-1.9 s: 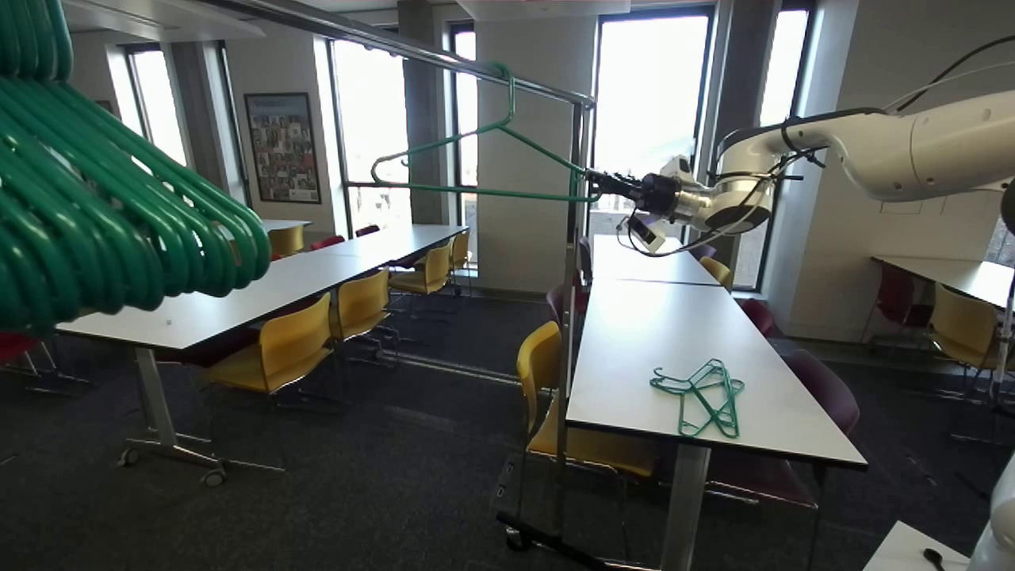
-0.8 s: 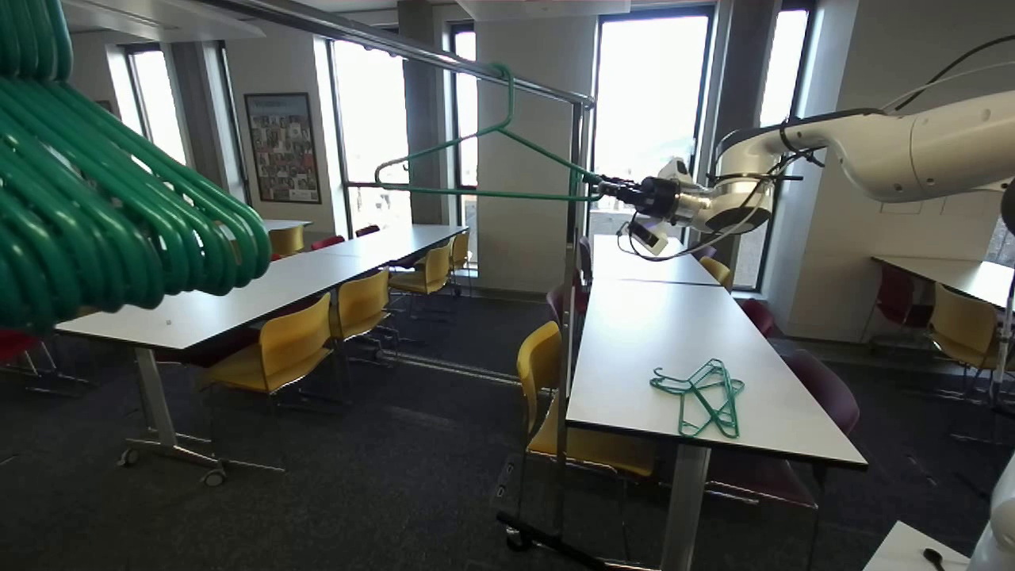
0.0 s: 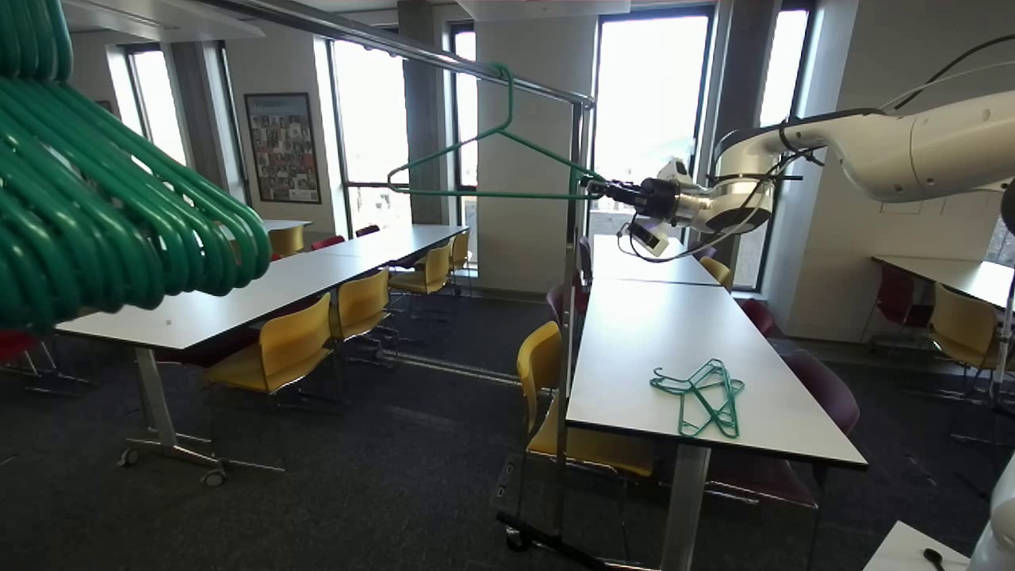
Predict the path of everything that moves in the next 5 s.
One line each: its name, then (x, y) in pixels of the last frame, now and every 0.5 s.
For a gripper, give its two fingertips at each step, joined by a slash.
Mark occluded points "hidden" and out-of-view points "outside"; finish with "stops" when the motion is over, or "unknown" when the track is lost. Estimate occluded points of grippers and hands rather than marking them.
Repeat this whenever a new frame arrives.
green plastic hanger: (496, 157) (497, 157) (498, 157) (498, 157) (497, 156) (501, 151) (509, 141) (535, 154) (571, 194) (635, 307) (701, 345)
gripper: (580, 184)/(587, 189) (582, 187)/(582, 187) (582, 187)/(582, 188) (580, 187)/(586, 192) (585, 190)/(587, 191) (587, 190)/(588, 191) (600, 160)/(601, 161) (624, 133)/(626, 134) (649, 178)/(650, 179) (692, 251)/(694, 252) (740, 281)/(742, 282)

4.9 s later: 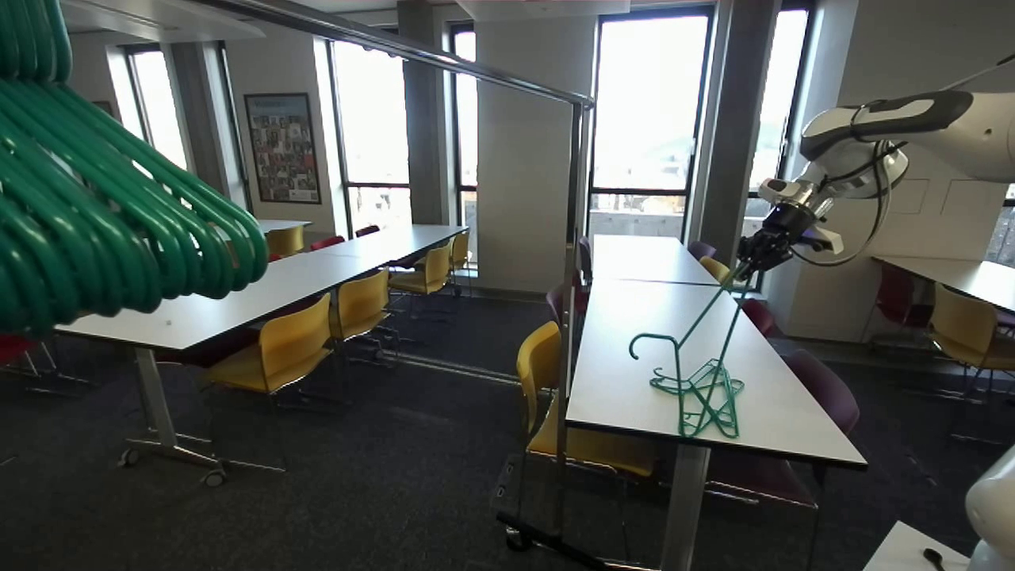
green plastic hanger: (698, 349) (725, 317) (738, 295) (733, 288) (728, 281) (712, 282) (679, 300) (665, 330) (670, 345) (665, 356) (657, 374)
gripper: (735, 281)/(737, 282) (757, 263)/(758, 264) (756, 251)/(758, 252) (749, 241)/(751, 242) (729, 247)/(730, 249) (720, 260)/(721, 262) (683, 261)/(684, 263) (673, 306)/(674, 308) (690, 323)/(691, 324) (688, 324)/(690, 325) (686, 324)/(697, 336)

